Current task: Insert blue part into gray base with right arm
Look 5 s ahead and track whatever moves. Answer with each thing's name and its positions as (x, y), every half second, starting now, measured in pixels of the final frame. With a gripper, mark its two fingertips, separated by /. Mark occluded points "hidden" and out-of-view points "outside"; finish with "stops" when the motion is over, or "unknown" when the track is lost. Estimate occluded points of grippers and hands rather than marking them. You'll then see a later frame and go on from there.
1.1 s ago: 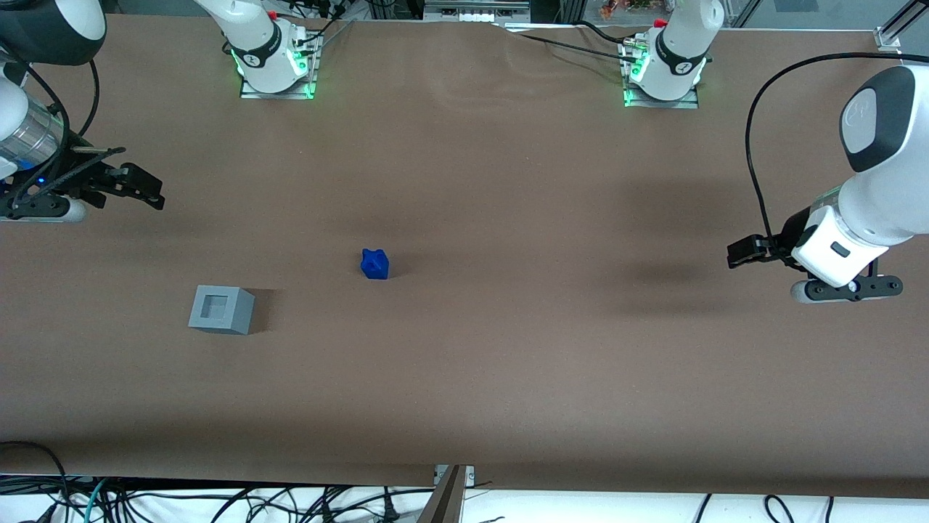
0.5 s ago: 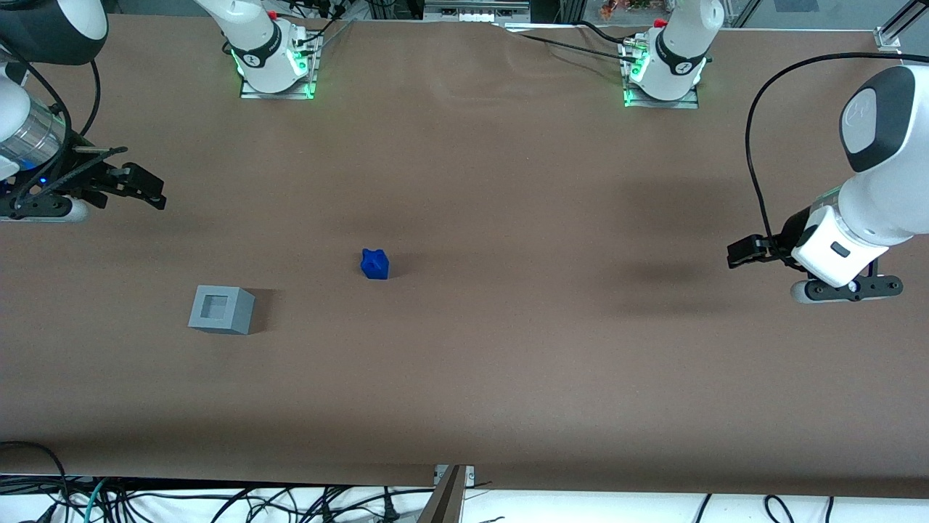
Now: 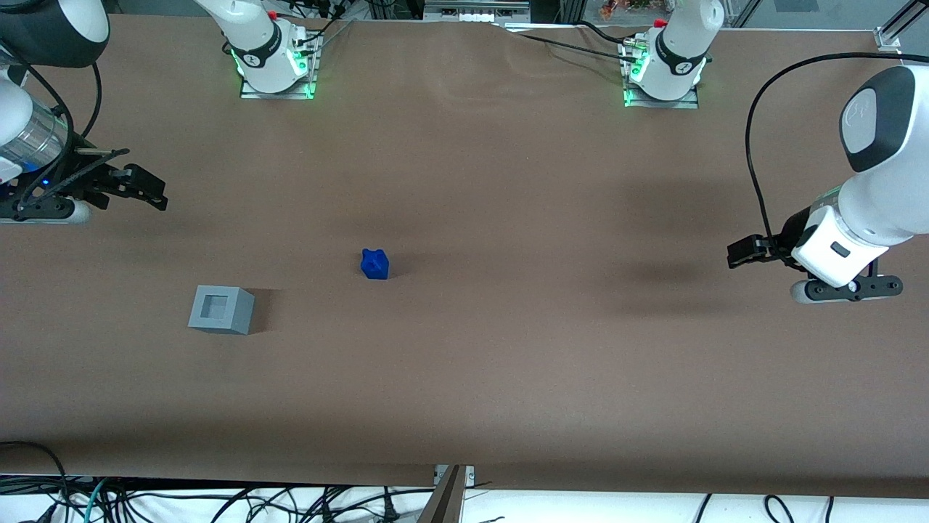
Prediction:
blue part: (374, 263) (374, 263) (374, 263) (374, 263) (374, 263) (374, 263) (374, 263) (374, 263) (374, 263) (368, 268) (357, 276)
gripper: (109, 206)/(162, 207) (110, 207)/(163, 207) (111, 205)/(164, 205) (127, 199)/(180, 197) (130, 198)/(183, 195) (132, 199)/(185, 195) (170, 213)/(221, 207) (300, 235)/(346, 236) (349, 261)/(389, 266) (365, 265)/(397, 268) (350, 276)/(371, 277)

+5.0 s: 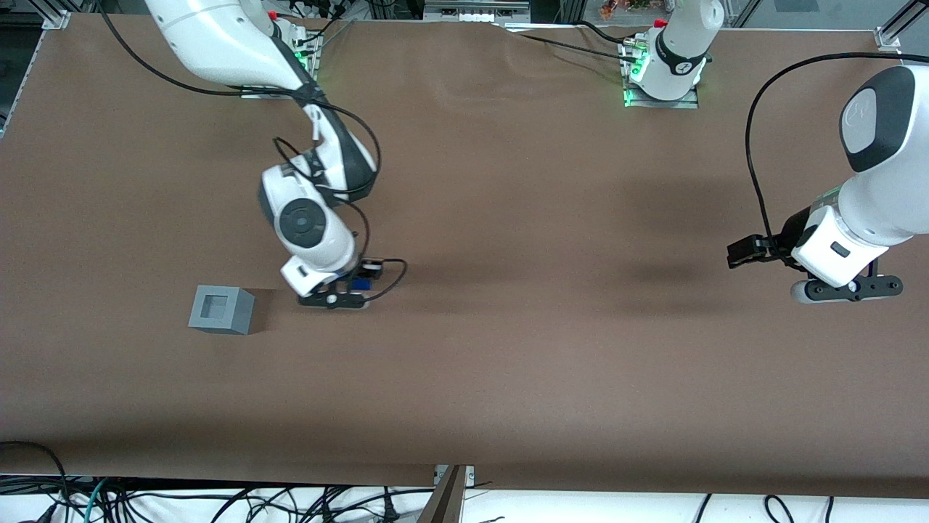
blue part: (357, 276) (248, 286) (200, 291) (205, 298) stops
gripper: (350, 276)/(371, 277) (235, 288)/(259, 290) (187, 294)/(211, 296) (193, 303)/(215, 304) (194, 303)/(216, 304) (194, 305)/(217, 305) (195, 307)/(218, 307) (196, 307)/(219, 307) (186, 309)/(222, 309) (153, 270)/(199, 270) (104, 202)/(157, 200)

